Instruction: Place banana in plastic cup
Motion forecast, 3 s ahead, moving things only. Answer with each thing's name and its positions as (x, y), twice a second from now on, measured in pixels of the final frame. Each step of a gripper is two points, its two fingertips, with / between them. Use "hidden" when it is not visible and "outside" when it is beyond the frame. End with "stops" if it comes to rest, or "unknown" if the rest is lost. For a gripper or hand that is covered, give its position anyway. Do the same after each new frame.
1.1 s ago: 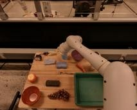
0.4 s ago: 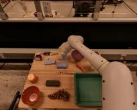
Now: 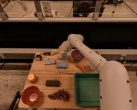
yellow banana: (55, 53) (57, 52) (58, 51) (58, 51) (59, 50) (60, 51) (60, 53)
robot's right gripper: (58, 52)/(58, 51) (60, 51)/(60, 50) (61, 50)/(61, 50) (62, 50)/(62, 49) (63, 53)/(61, 47) (63, 56)/(62, 44) (63, 56)/(62, 45)

